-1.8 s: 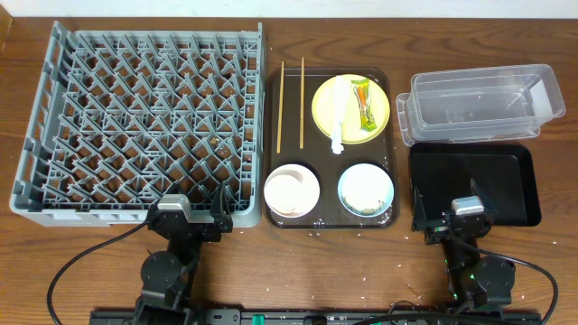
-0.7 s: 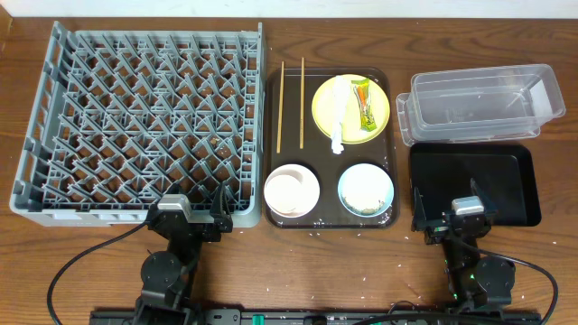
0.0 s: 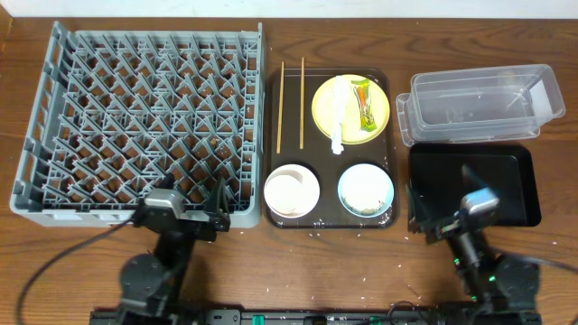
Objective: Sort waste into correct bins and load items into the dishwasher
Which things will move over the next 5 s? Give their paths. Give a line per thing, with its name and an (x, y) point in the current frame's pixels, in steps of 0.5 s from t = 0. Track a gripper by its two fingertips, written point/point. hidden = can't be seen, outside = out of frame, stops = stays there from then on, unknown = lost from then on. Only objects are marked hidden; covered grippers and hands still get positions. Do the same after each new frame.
white paper napkin: (339, 114) (339, 114) (340, 114) (368, 114) (454, 105) stops
green and orange snack wrapper: (364, 105) hidden hidden hidden (364, 105) hidden hidden (449, 104) stops
white cup: (288, 190) (288, 190) (288, 190) (288, 190) (288, 190) (288, 190) (288, 190) (288, 190) (288, 190) (288, 190) (299, 181)
robot's left gripper: (174, 176)/(220, 179) (170, 146)/(222, 145) (172, 146)/(224, 146) (172, 146)/(224, 146) (172, 146)/(224, 146) (172, 146)/(224, 146) (172, 146)/(224, 146) (172, 146)/(224, 146) (172, 147)/(224, 147) (175, 159)/(226, 158) (190, 152)/(236, 146)
robot's right gripper: (410, 183)/(461, 167) (376, 97)/(416, 86) (325, 117)/(352, 111) (357, 102)/(357, 102) (456, 84)/(472, 104) (351, 82)/(375, 80) (365, 110)/(365, 110) (456, 91)/(468, 103) (368, 103)/(388, 104) (298, 189)/(314, 179) (313, 177)/(313, 177)

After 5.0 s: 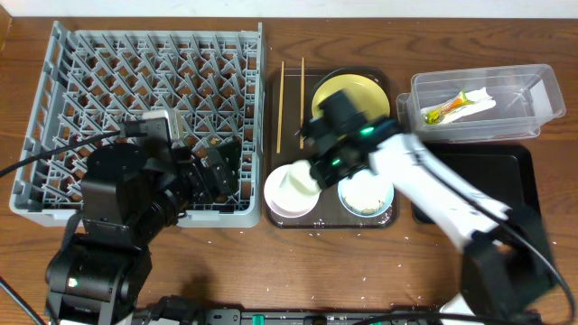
white cup: (299, 181) (321, 135) (311, 140) (301, 144) (280, 150) (215, 167) (150, 183) (153, 189) hidden hidden hidden
robot's left gripper: (190, 152)/(236, 146) (261, 141)/(289, 145) (293, 156)/(309, 161) (296, 158)/(312, 164) (255, 160)/(278, 159) (129, 201)/(156, 178) (133, 195)/(157, 174) (129, 201)/(158, 167) (167, 176)/(201, 159) (188, 179)/(230, 178) (187, 181)/(229, 179)
robot's right gripper: (313, 177)/(313, 177) (328, 121)/(328, 121) (300, 142)/(300, 142) (298, 138)/(298, 138) (321, 114)/(329, 102) (354, 126)/(372, 122) (352, 131)/(371, 126) (353, 135)/(372, 130) (352, 148)/(371, 144) (339, 184)/(350, 183) (346, 182)/(348, 182)

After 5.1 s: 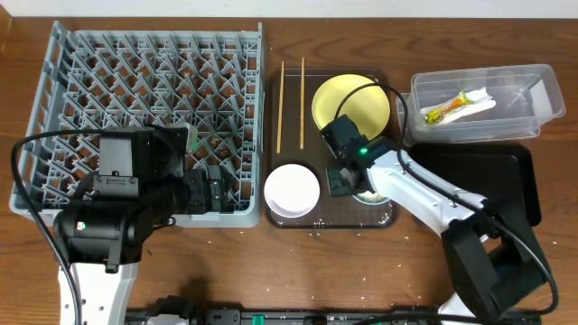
light blue bowl: (370, 180) (368, 175) (425, 153) (442, 155) (442, 159) (439, 161) (433, 162) (400, 171) (367, 180) stops
rice and food scraps: (369, 185) (368, 181) (433, 164) (451, 184) (450, 187) (450, 188) (450, 188) (449, 185) stops
robot's left gripper: (187, 181)/(229, 179) (187, 182)/(229, 180) (187, 182)/(229, 180) (188, 182)/(229, 180) (188, 182)/(229, 180) (188, 182)/(229, 180) (187, 184)/(230, 182) (192, 173)/(234, 172) (196, 169)/(235, 166) (258, 100)/(287, 102) (291, 115)/(312, 118)
robot's right gripper: (346, 182)/(348, 182) (344, 172)/(344, 172) (415, 141)/(415, 141) (448, 144)/(448, 144) (448, 147)/(448, 147) (444, 149)/(444, 149) (436, 151)/(436, 151) (363, 172)/(363, 172) (332, 194)/(361, 182) (423, 123)/(466, 139) (451, 131)/(492, 157)

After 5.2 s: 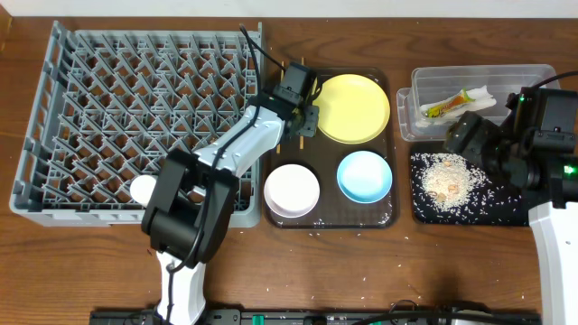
wooden chopstick: (302, 103) (293, 101) (266, 95) (239, 89) (249, 122) stops
wooden chopstick: (280, 107) (280, 107) (280, 107) (280, 107) (280, 107) (280, 107) (280, 107) (287, 109) (285, 113) (262, 120) (247, 125)
robot's left gripper: (293, 117)/(312, 120) (298, 124)/(306, 125) (295, 107)/(296, 107) (237, 112)/(239, 112) (237, 121)/(254, 121) (290, 99)/(303, 101) (276, 112)/(288, 113) (283, 119)/(292, 120) (290, 122)/(291, 123) (251, 106)/(253, 106) (235, 123)/(251, 123)

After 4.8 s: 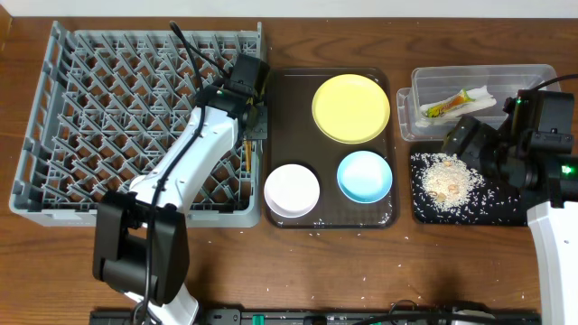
light blue bowl: (364, 177) (364, 177) (362, 177) (335, 147) (217, 114) (158, 125) (171, 140) (181, 142) (180, 138) (177, 137) (176, 140)
robot's left gripper: (239, 126)/(249, 126) (271, 135)/(290, 136) (336, 160)/(354, 168) (344, 170)/(346, 171) (151, 103)/(153, 103) (131, 129)/(132, 130) (150, 132)/(151, 133) (167, 140)/(169, 141) (158, 136)/(159, 136) stops

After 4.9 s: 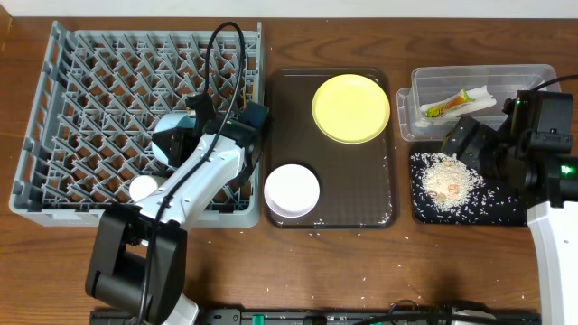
light blue bowl: (174, 139) (182, 144) (163, 143) (175, 138) (177, 137) (171, 140) (177, 139) (193, 146) (209, 155) (220, 158) hidden
robot's left gripper: (155, 137)/(156, 137) (162, 148)/(164, 148) (147, 148)/(148, 148) (154, 146)/(155, 145) (157, 144)/(159, 144) (151, 142)/(152, 141) (162, 141)/(166, 141) (186, 152)/(203, 151) (197, 145)/(199, 145) (222, 151)/(223, 150) (274, 160)/(277, 160)

